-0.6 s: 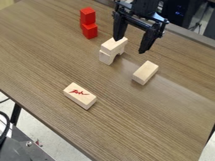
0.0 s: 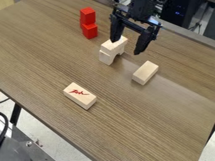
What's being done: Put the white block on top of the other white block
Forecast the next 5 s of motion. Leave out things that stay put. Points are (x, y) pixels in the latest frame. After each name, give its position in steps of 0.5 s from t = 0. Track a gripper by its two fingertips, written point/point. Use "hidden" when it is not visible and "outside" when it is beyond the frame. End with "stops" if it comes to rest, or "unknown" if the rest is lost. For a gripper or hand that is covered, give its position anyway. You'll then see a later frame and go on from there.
white rectangular wooden block: (114, 44) (114, 44) (114, 44) (115, 42) (115, 39) (116, 36) (125, 33) (136, 48) (140, 56) (143, 60) (145, 61)
black robot gripper: (113, 42)/(135, 54) (110, 37)/(130, 49) (107, 32)/(125, 43) (107, 33)/(124, 43) (107, 34)/(123, 43) (107, 36)/(121, 43) (117, 33)/(133, 40) (126, 48)/(143, 56) (130, 56)/(146, 64) (132, 61)/(148, 68) (134, 62)/(150, 69)

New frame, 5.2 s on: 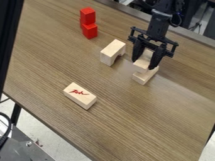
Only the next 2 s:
white rectangular wooden block: (145, 62) (146, 64) (145, 66) (146, 68) (147, 68)
black robot gripper: (134, 62)/(150, 70) (135, 64)/(151, 72) (134, 65)/(151, 74) (133, 66)/(153, 75) (133, 66)/(156, 76)

